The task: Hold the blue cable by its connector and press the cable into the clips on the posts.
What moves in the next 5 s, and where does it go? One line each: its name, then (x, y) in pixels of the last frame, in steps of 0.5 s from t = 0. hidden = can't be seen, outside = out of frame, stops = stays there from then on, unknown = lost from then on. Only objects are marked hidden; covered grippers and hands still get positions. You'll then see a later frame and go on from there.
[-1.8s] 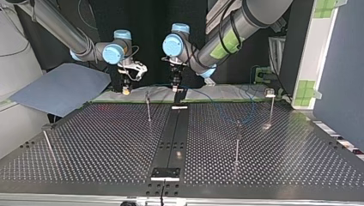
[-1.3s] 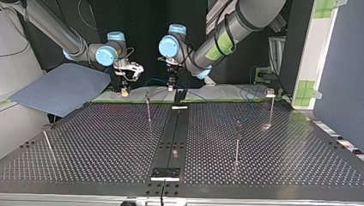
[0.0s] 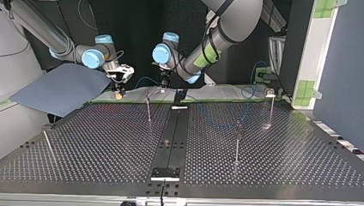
blue cable: (198, 104) (198, 105) (198, 107) (197, 107) (195, 107) (192, 109) stops
robot's left gripper: (163, 92) (154, 97) (159, 102) (157, 99) (155, 104) (158, 110) (158, 107) (159, 107) (155, 111) (163, 111) (161, 108)
robot's right gripper: (120, 94) (115, 96) (113, 100) (111, 100) (109, 101) (107, 104) (107, 104) (107, 104) (103, 105) stops

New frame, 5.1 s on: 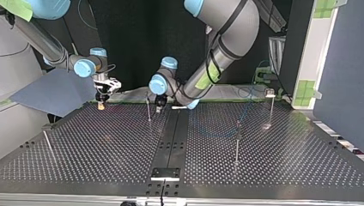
robot's left gripper: (159, 109) (156, 106) (154, 103) (155, 98) (155, 90) (151, 89) (148, 89) (147, 88) (151, 87) stops

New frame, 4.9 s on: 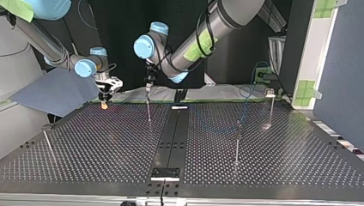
robot's left gripper: (150, 87) (156, 92) (166, 92) (173, 83) (180, 75) (191, 71) (202, 61) stops

